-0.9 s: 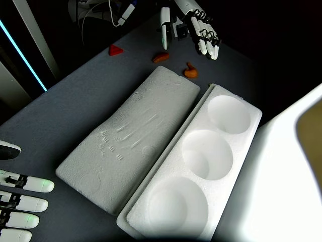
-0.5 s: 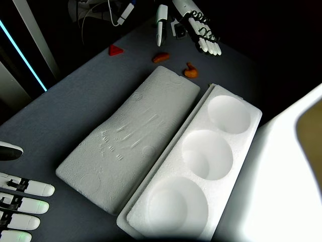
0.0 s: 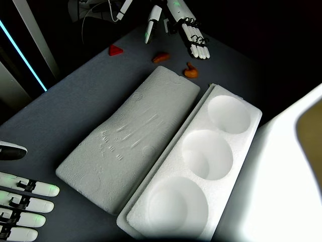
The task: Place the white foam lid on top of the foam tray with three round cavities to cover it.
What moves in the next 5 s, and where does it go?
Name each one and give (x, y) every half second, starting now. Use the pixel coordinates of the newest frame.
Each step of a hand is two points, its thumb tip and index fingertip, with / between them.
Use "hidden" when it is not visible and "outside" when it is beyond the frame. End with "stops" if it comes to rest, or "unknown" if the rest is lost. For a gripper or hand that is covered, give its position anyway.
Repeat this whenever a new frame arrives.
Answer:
white foam lid: (130, 140) (130, 140) (130, 140) (130, 140) (131, 140) (129, 141) (128, 140) (123, 135) (118, 129) (130, 136) (163, 143)
left robot hand: (26, 151)/(58, 191) (40, 158)/(73, 195) (49, 162)/(81, 200) (54, 164)/(85, 204) (60, 163)/(89, 204) (62, 163)/(90, 205) (59, 162)/(87, 204) (49, 156)/(76, 200) (32, 146)/(59, 197) (37, 151)/(64, 214) (70, 163)/(101, 231)
right robot hand: (146, 43)/(196, 56) (148, 47)/(194, 60) (146, 53)/(190, 67) (143, 59)/(187, 74) (143, 63)/(185, 77) (146, 66)/(184, 79) (150, 64)/(183, 77) (147, 55)/(182, 67) (145, 39)/(186, 48) (158, 35)/(206, 36) (179, 41)/(232, 33)

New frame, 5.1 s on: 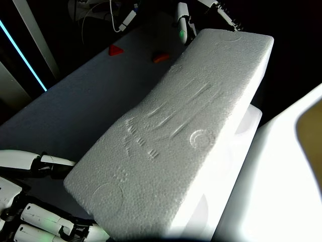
white foam lid: (171, 145) (186, 154) (197, 162) (200, 164) (202, 166) (200, 165) (198, 164) stops
left robot hand: (78, 165)/(110, 234) (95, 181)/(126, 241) (112, 196)/(142, 241) (118, 199)/(146, 241) (119, 198)/(149, 241) (115, 196)/(147, 241) (112, 195)/(144, 241) (102, 199)/(134, 241) (81, 213)/(113, 241) (53, 194)/(86, 231) (39, 157)/(77, 190)
right robot hand: (184, 43)/(238, 33) (192, 54)/(247, 46) (200, 65)/(253, 61) (200, 71)/(252, 69) (197, 74)/(252, 72) (195, 74)/(246, 69) (192, 74)/(241, 67) (191, 73)/(237, 65) (190, 70)/(235, 64) (184, 55)/(233, 59) (164, 42)/(210, 51)

